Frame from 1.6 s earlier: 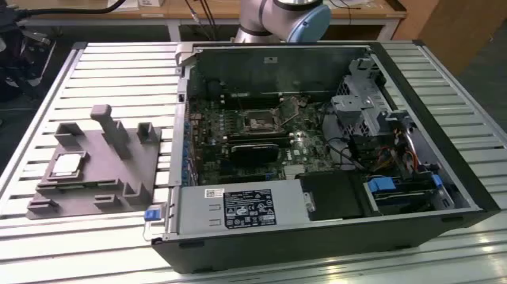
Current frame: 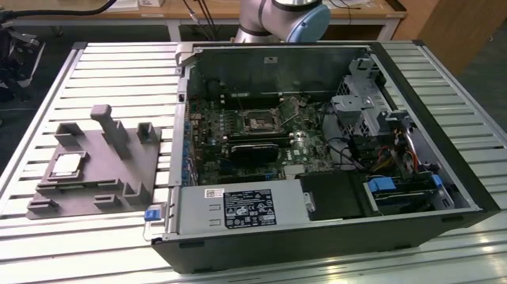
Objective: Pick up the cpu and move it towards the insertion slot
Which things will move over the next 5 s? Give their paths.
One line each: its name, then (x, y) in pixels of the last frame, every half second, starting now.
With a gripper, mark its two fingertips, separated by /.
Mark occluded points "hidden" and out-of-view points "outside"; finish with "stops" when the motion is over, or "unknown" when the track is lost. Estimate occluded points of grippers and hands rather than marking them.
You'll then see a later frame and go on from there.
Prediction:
gripper: (30, 97)/(29, 97) (25, 99)/(25, 99) (26, 101)/(23, 101) (37, 105)/(17, 106) (46, 108)/(11, 110) (53, 110)/(7, 112) (58, 113)/(6, 116) (60, 117)/(9, 120) (62, 121)/(12, 124) (64, 125)/(15, 128) (66, 129)/(17, 131)

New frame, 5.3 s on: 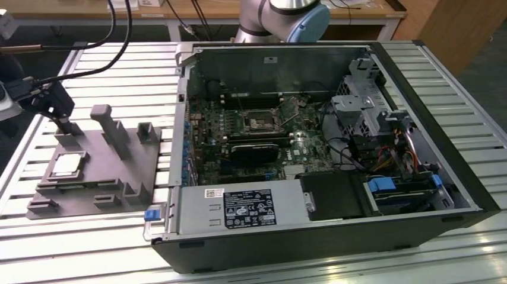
gripper: (67, 131)/(18, 134) (69, 134)/(21, 137) (71, 138)/(24, 141) (71, 142)/(29, 144) (73, 145)/(33, 147) (73, 148)/(38, 150) (75, 149)/(40, 152) (77, 151)/(42, 154) (79, 154)/(45, 157) (80, 157)/(46, 159) (80, 159)/(47, 161)

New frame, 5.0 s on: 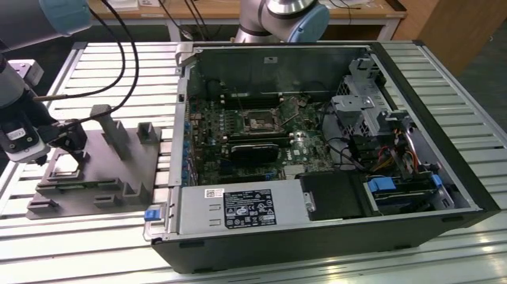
gripper: (80, 159)/(47, 161) (81, 160)/(47, 163) (81, 161)/(48, 164) (82, 163)/(49, 165) (83, 164)/(51, 166) (83, 164)/(52, 167) (82, 164)/(54, 167) stops

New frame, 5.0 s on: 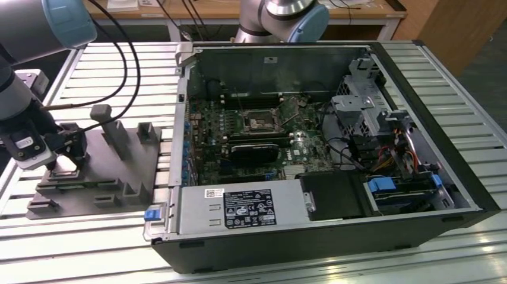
silver square cpu: (67, 164) (65, 163) (64, 162) (63, 161) (62, 160) (62, 158) (61, 158) (60, 157) (58, 156) stops
gripper: (80, 164)/(56, 166) (79, 163)/(55, 165) (79, 162)/(55, 164) (78, 161)/(54, 163) (77, 160)/(53, 162) (77, 159)/(52, 161) (76, 159)/(51, 160) (75, 158)/(50, 159) (74, 157)/(49, 158) stops

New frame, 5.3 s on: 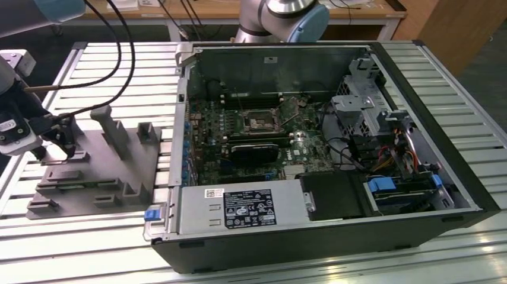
silver square cpu: (55, 153) (55, 151) (54, 150) (53, 149) (52, 148) (51, 147) (50, 146) (49, 145) (48, 144) stops
gripper: (72, 154)/(46, 155) (71, 152)/(45, 154) (70, 151)/(44, 153) (69, 150)/(44, 152) (69, 149)/(43, 151) (67, 148)/(41, 150) (66, 147)/(40, 148) (66, 146)/(39, 147) (65, 144)/(38, 146) stops

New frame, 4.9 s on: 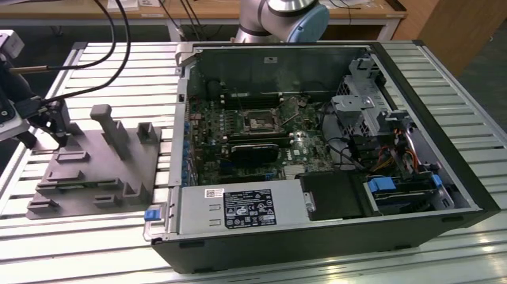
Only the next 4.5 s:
silver square cpu: (46, 142) (45, 141) (44, 139) (43, 138) (42, 137) (41, 136) (39, 134) (38, 132) stops
gripper: (63, 143)/(37, 144) (63, 142)/(36, 143) (62, 140)/(35, 142) (61, 139)/(34, 141) (60, 138)/(33, 140) (59, 137)/(31, 138) (57, 135)/(30, 136) (56, 133)/(28, 135) (54, 131)/(26, 133) (53, 129)/(25, 131)

